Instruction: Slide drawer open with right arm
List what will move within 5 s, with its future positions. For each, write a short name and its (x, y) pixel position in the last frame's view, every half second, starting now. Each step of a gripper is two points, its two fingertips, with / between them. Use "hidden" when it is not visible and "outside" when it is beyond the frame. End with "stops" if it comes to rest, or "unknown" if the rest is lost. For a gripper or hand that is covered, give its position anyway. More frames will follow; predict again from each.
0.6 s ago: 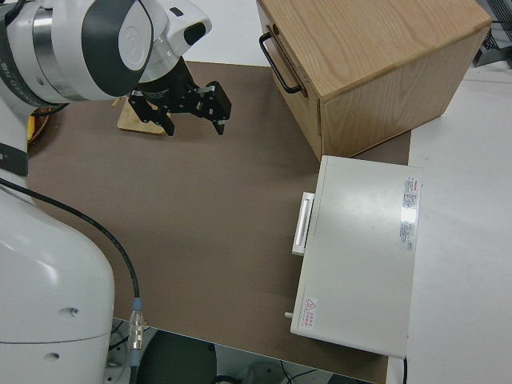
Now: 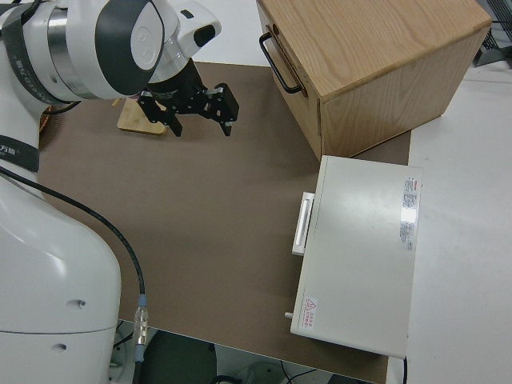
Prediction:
wooden drawer with black handle: (334, 50) (334, 50) (334, 50) (334, 50) (334, 50) (334, 50) (334, 50) (334, 50) (334, 50) (333, 50) (318, 58)
black two-finger gripper: (178, 135)/(228, 134) (178, 130)/(216, 122) (178, 126)/(205, 109) (189, 123)/(204, 100) (201, 118)/(206, 88) (220, 100)/(219, 68) (238, 82)/(233, 47) (252, 75)/(248, 49) (266, 67)/(263, 50) (277, 61)/(276, 52) (260, 69)/(258, 61)

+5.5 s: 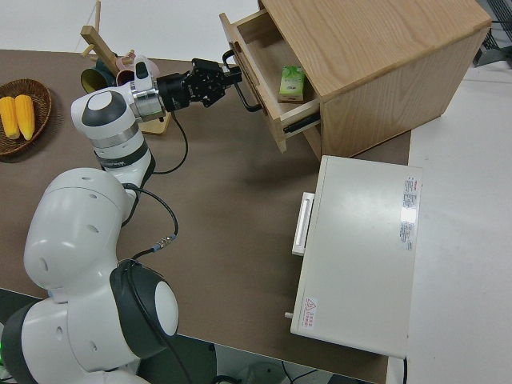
wooden drawer with black handle: (301, 66) (284, 74) (266, 82) (247, 91) (236, 97) stops
black two-finger gripper: (242, 78)/(240, 70) (223, 87)/(221, 79) (204, 97)/(202, 89) (182, 109)/(181, 101) (167, 118)/(164, 106) (161, 123)/(154, 100) (154, 127)/(148, 99) (146, 131)/(145, 103) (139, 134)/(142, 107) (143, 136)/(175, 131) (159, 140)/(204, 146)

